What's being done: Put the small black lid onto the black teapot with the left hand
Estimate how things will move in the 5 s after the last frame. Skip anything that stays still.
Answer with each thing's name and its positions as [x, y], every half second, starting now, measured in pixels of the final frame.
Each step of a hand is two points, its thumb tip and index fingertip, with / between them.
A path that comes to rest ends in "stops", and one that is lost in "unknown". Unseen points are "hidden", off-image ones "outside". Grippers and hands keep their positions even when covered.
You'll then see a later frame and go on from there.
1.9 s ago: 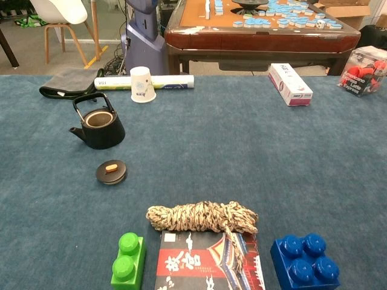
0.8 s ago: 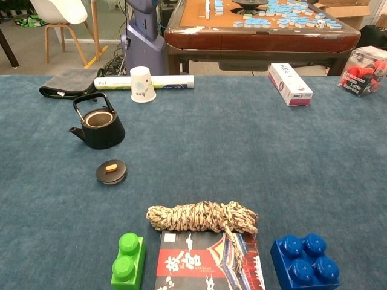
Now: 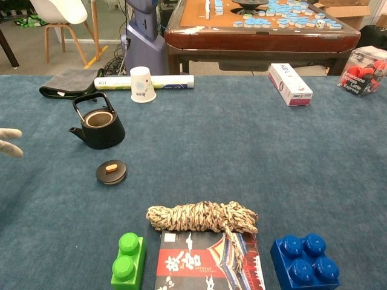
left robot hand: [0, 188]/[22, 155] [16, 196]/[50, 165] [35, 185]/[64, 159] [37, 178]/[64, 153] [49, 175]/[72, 153] [57, 174]/[79, 151] [67, 180]/[91, 154] [84, 186]/[107, 159] [99, 184]/[121, 159] [106, 180]/[128, 156] [109, 177]/[132, 153]

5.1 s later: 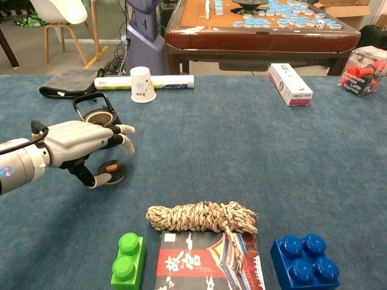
small black lid with orange knob: [111, 172] [111, 172] [111, 172] [111, 172] [111, 172] [110, 174] [107, 176] [104, 176] [100, 175] [93, 152] [107, 124]
left robot hand: [110, 176]/[132, 152] [106, 179]/[129, 153] [105, 181]/[128, 156] [102, 183]/[126, 158] [101, 184]/[125, 158] [98, 185]/[121, 161] [95, 187]/[117, 164] [92, 187]/[114, 164] [88, 185]/[111, 162] [80, 163]/[105, 138] [94, 135]/[119, 112]

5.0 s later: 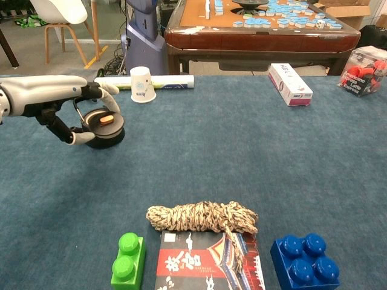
small black lid with orange knob: [107, 124] [117, 114] [119, 103] [116, 97] [111, 97] [103, 97] [98, 99] [95, 101] [93, 102] [98, 117] [98, 117]
left robot hand: [94, 135]/[119, 112] [105, 123]/[128, 103] [108, 111]/[130, 94] [105, 104]/[126, 88] [101, 103]/[121, 88] [93, 103]/[113, 88] [87, 106]/[108, 91] [84, 108]/[106, 92] [83, 109]/[104, 94] stops
right robot hand: outside outside outside outside outside outside [386, 64]/[381, 38] [386, 65]/[377, 39] [386, 66]/[374, 40] [386, 68]/[373, 41] [386, 68]/[371, 42]

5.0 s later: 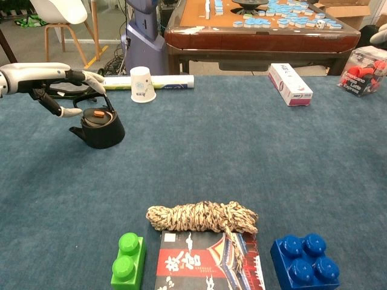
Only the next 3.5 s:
left robot hand: [82, 111]/[105, 93] [66, 117]/[89, 97] [61, 128]/[82, 110] [64, 130]/[84, 112] [69, 135]/[86, 118] [57, 127]/[78, 108] [30, 119]/[56, 97] outside
right robot hand: [386, 68]/[371, 42] [386, 70]/[369, 44] [386, 70]/[370, 44] [386, 72]/[372, 46] [386, 73]/[378, 47] [386, 74]/[380, 48] outside outside

